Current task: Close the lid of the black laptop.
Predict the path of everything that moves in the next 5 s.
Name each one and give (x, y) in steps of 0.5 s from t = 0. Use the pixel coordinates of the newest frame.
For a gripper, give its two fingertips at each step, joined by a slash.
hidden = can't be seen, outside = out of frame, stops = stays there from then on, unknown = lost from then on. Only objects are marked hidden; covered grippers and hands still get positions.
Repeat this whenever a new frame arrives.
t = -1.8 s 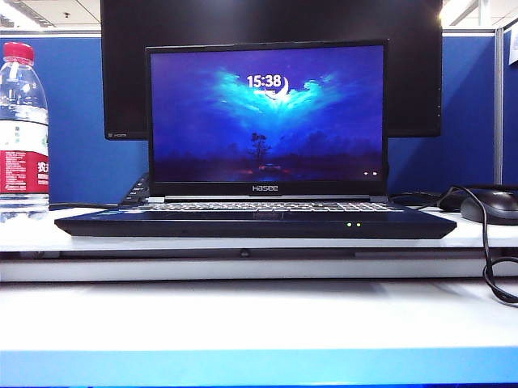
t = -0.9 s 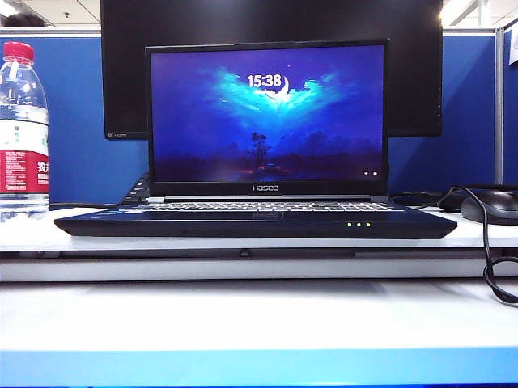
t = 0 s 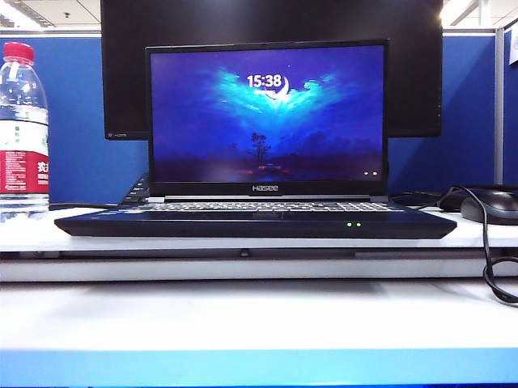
robot's left gripper: outside outside (185, 89)/(187, 76) (181, 147)/(184, 134) (209, 229)/(215, 218) (229, 248)/(237, 242) (224, 251)/(232, 245) (226, 248)/(233, 243) stops
robot's right gripper: outside outside outside (387, 23)/(387, 23) (385, 11)/(385, 11) (374, 14)/(374, 14) (341, 22)/(341, 22) (369, 38)/(369, 38) (403, 49)/(403, 49) (387, 49)/(387, 49) (381, 50)/(381, 50)

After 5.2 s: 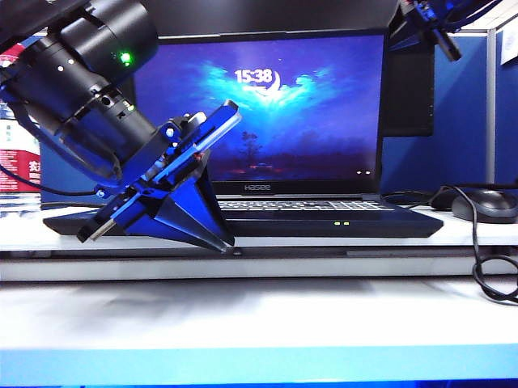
black laptop: (252, 139) (228, 136) (227, 141) (227, 143) (227, 146) (226, 148) (225, 152) (222, 165) (220, 173) stops
robot's left gripper: (228, 247)/(235, 242) (229, 244)/(236, 239) (227, 244)/(234, 239) (228, 243)/(235, 238) (264, 212)/(270, 206) (299, 151)/(302, 139) outside outside outside (143, 102)/(144, 102) (130, 120)/(131, 119)
robot's right gripper: (367, 54)/(367, 54) (339, 61)/(339, 61) (334, 76)/(334, 76) (339, 88)/(339, 88) (338, 98)/(338, 98) (337, 102)/(337, 102) (333, 107)/(333, 107) (317, 124)/(317, 124) (316, 138)/(316, 138) stops

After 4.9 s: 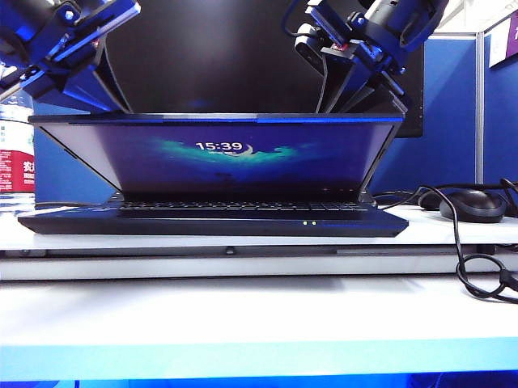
black laptop: (220, 174) (219, 179) (217, 192) (215, 212) (215, 217) stops
robot's left gripper: (133, 117)/(133, 117) (121, 130)/(122, 130) (108, 148)/(108, 147) (105, 167)/(105, 167) (124, 125)/(125, 124) outside outside outside outside outside outside
robot's right gripper: (314, 138)/(314, 138) (310, 138)/(310, 138) (317, 157)/(317, 157) (323, 176)/(323, 176) (301, 122)/(301, 122) outside outside outside (457, 11)/(457, 11) (455, 43)/(455, 43) (455, 42)/(455, 42)

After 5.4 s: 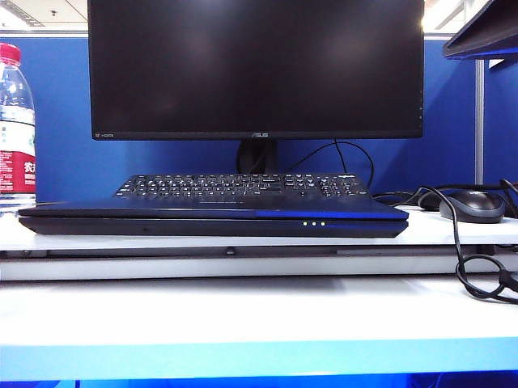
robot's right gripper: (455, 42)/(455, 42) (456, 44)/(456, 44) (456, 50)/(456, 50) (456, 50)/(456, 50) (456, 50)/(456, 50) (456, 50)/(456, 50) (456, 50)/(456, 50) (464, 40)/(464, 40) outside outside outside

